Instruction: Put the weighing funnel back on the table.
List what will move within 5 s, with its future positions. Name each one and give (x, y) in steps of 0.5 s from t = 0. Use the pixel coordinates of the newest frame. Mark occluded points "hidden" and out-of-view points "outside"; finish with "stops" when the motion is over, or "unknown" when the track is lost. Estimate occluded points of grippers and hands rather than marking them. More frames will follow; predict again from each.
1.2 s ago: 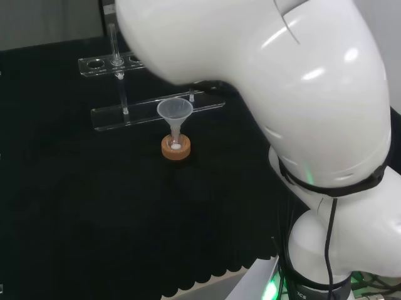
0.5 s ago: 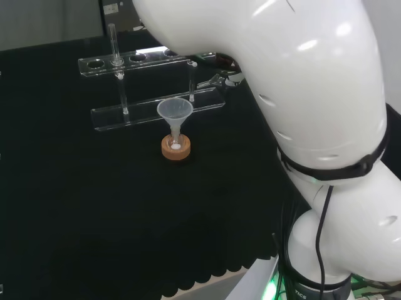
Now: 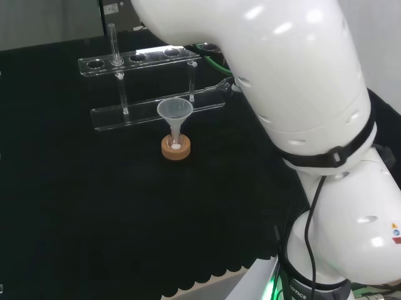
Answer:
clear glass weighing funnel: (224, 85) (222, 96) (220, 105) (219, 112) (218, 119) (217, 123) (217, 124) stops
robot's hand: (234, 87) (233, 97) (229, 106) (228, 115) (228, 121) (227, 124) (226, 126) (226, 128) (225, 129) (224, 125) (224, 123)

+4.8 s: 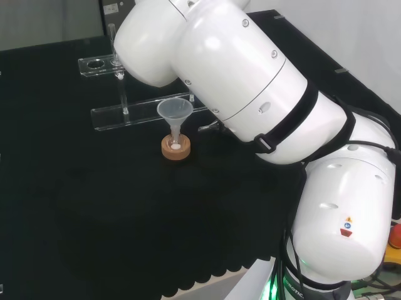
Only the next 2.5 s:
robot's hand: (224, 123) (224, 118) (228, 104) (224, 89) (218, 80) (208, 75)

